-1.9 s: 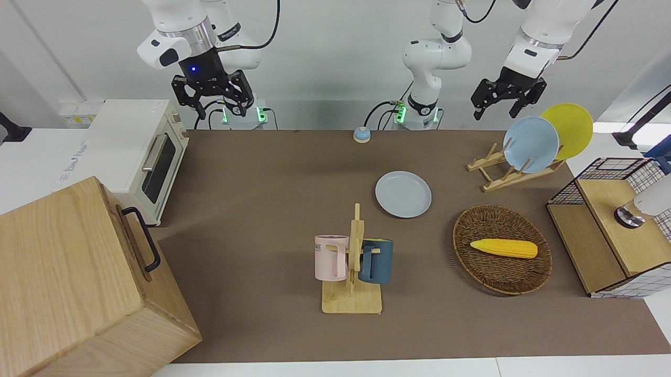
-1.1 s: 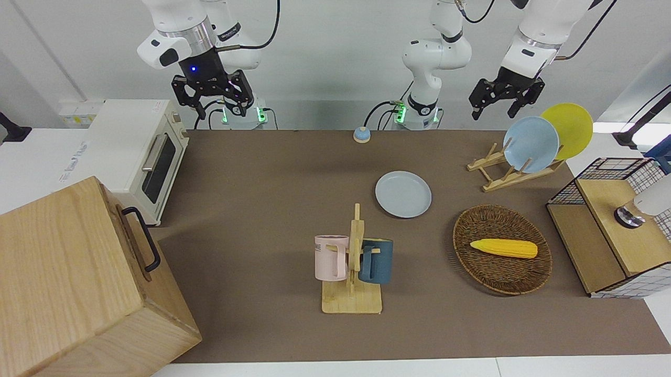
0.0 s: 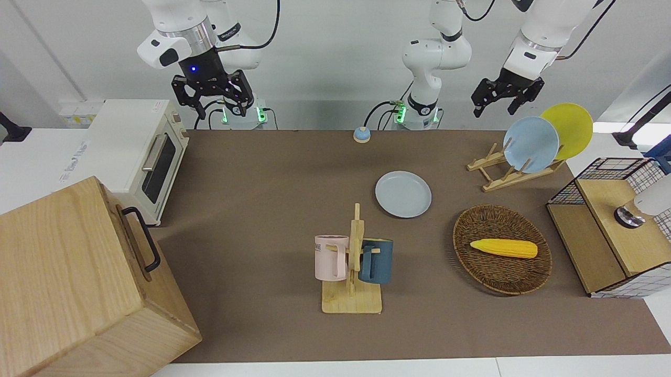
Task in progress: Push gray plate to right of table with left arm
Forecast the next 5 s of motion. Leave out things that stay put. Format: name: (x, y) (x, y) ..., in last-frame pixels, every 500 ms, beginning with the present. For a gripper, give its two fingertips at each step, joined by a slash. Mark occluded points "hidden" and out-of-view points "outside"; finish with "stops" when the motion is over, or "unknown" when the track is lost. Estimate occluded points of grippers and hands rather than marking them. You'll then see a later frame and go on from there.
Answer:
robot's left gripper: (477, 114)/(508, 112) (475, 116)/(506, 113) (469, 126)/(499, 123) (456, 142)/(484, 139) (442, 154)/(468, 151) (431, 163)/(455, 161) (422, 180)/(444, 177) (420, 187)/(440, 184) (426, 187)/(430, 186) stops

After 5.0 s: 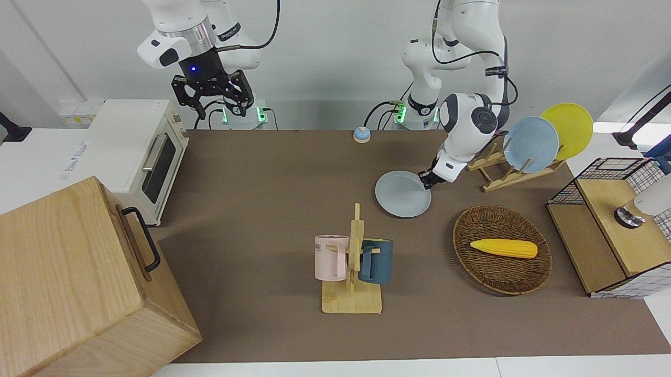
gray plate: (403, 194) (392, 192) (371, 191) (346, 189) (329, 186) (318, 189) (309, 191) (296, 191) stops
robot's left gripper: (424, 186)/(425, 186) (409, 184)/(410, 184) (385, 184)/(386, 184) (367, 181)/(368, 181) (353, 178)/(353, 178) (339, 180)/(340, 180) (331, 181)/(332, 181) (320, 181)/(321, 180) (316, 179)/(318, 179) (312, 178)/(330, 175) (334, 175)/(360, 172)

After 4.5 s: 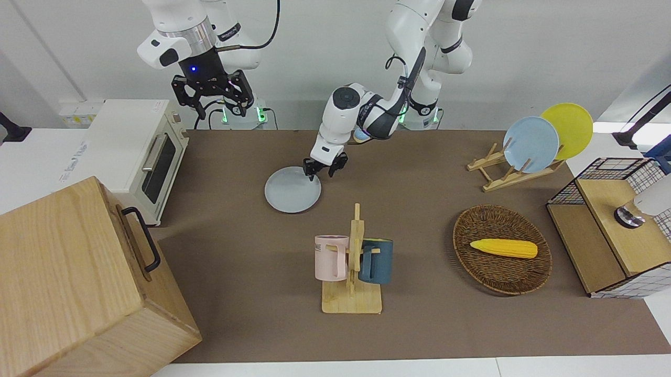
robot's left gripper: (312, 179)/(329, 175) (332, 176)/(358, 172) (367, 174)/(393, 171) (404, 176)/(431, 172) (433, 167)/(461, 163) (449, 161)/(477, 156) (467, 155)/(495, 150) (482, 136)/(512, 131) stops

